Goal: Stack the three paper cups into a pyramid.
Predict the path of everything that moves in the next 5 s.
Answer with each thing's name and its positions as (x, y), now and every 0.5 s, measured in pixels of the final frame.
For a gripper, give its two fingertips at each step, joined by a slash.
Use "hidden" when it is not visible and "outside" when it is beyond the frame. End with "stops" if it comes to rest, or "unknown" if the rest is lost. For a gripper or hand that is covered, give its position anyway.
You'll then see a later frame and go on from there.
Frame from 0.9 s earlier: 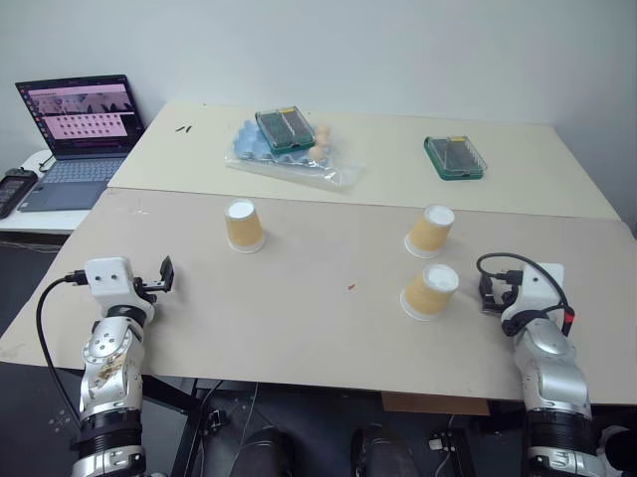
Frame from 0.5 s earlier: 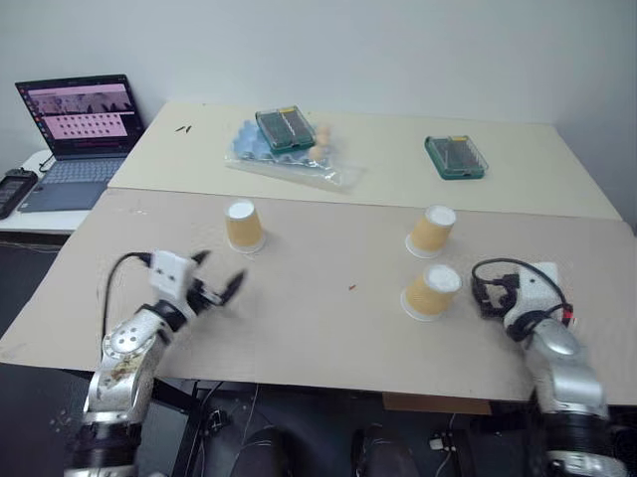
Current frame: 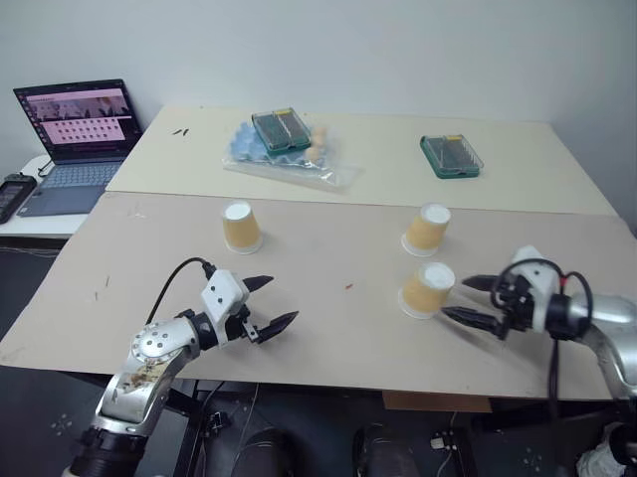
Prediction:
tan paper cup: (426, 290) (437, 295) (418, 290) (343, 277) (332, 275) (325, 274) stops
tan paper cup: (426, 230) (439, 233) (436, 232) (434, 232) hidden (424, 229) (431, 226) (433, 223) (412, 241) (387, 265) (367, 279)
right gripper: (441, 309)/(461, 282) (415, 291)/(433, 263) (398, 289)/(413, 265) (323, 283)/(330, 256) (343, 253)/(357, 218) (407, 261)/(436, 238) (423, 229)/(456, 212) (419, 209)/(450, 194) (395, 231)/(420, 212) (366, 261)/(384, 237) (347, 277)/(359, 249)

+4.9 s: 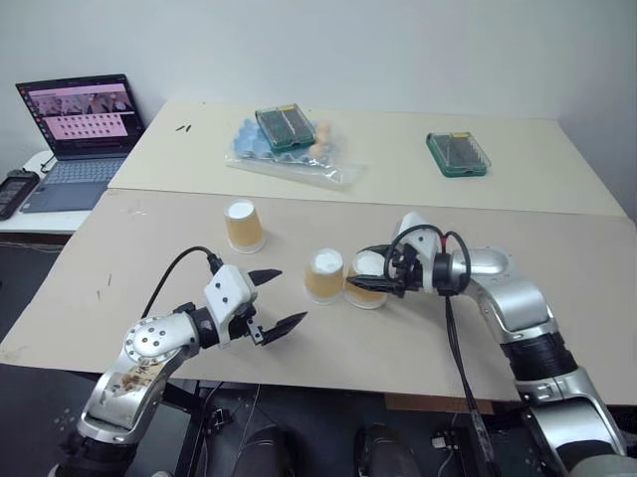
tan paper cup: (244, 226) (245, 225) (249, 224) (252, 222) (258, 222) (267, 218) (316, 207) (358, 225) (367, 237) (366, 236) (363, 234)
left gripper: (283, 271)/(308, 312) (272, 266)/(300, 304) (234, 240)/(267, 266) (227, 214)/(260, 231) (247, 203)/(279, 219) (257, 197)/(288, 209) (318, 182)/(337, 200) (368, 196)/(381, 223) (379, 208)/(392, 239) (379, 206)/(390, 241) (375, 203)/(387, 241)
right gripper: (345, 279)/(357, 252) (352, 266)/(367, 233) (359, 270)/(377, 233) (367, 280)/(389, 243) (371, 282)/(395, 245) (371, 282)/(396, 247) (382, 285)/(408, 252) (396, 289)/(425, 259) stops

